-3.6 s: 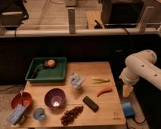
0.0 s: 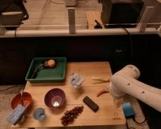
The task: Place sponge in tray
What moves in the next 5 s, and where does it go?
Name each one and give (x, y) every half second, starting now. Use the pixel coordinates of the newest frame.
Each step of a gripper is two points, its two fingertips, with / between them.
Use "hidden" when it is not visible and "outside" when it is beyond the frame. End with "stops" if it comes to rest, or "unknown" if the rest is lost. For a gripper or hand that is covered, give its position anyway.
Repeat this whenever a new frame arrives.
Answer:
robot's right gripper: (116, 106)/(105, 88) (99, 97)/(86, 81) (80, 93)/(65, 79) (62, 92)/(45, 82) (53, 91)/(45, 86) (52, 87)/(51, 86) (52, 84)/(51, 83) (50, 86)/(42, 81) (46, 91)/(30, 83) (38, 95)/(21, 87) (34, 98)/(15, 92)

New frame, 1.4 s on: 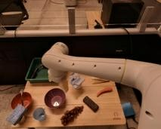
robot's right gripper: (64, 92)/(48, 81) (53, 91)/(43, 85) (53, 88)/(52, 87) (52, 85)/(51, 84) (51, 85)/(44, 81) (47, 90)/(31, 82) (40, 95)/(23, 86) (35, 98)/(16, 91) (31, 103)/(14, 98) (27, 102)/(20, 100) (26, 106)/(10, 102)

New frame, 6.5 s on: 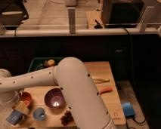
blue-gray sponge: (16, 114) (18, 112) (20, 109) (22, 107) (24, 104) (26, 101) (28, 99) (29, 96) (31, 94) (32, 92) (34, 91)
robot's right gripper: (24, 115)/(5, 112) (20, 114)/(12, 113) (23, 109)/(15, 107) (24, 102)/(16, 100) (26, 98)/(14, 95) (26, 98)/(20, 96) (25, 96)/(22, 95) (26, 93)/(24, 93) (27, 92)/(26, 91) (28, 90)/(27, 89) (32, 89)/(27, 87)

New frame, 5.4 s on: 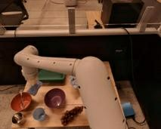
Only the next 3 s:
blue-gray sponge: (35, 88) (38, 83) (41, 78) (44, 74) (46, 71) (47, 69) (48, 71)
robot's right gripper: (31, 85)/(30, 85) (35, 80)/(34, 80) (38, 75)/(37, 74) (43, 71)/(42, 70) (44, 68)/(44, 67) (46, 67)/(43, 64) (51, 71)/(41, 63)

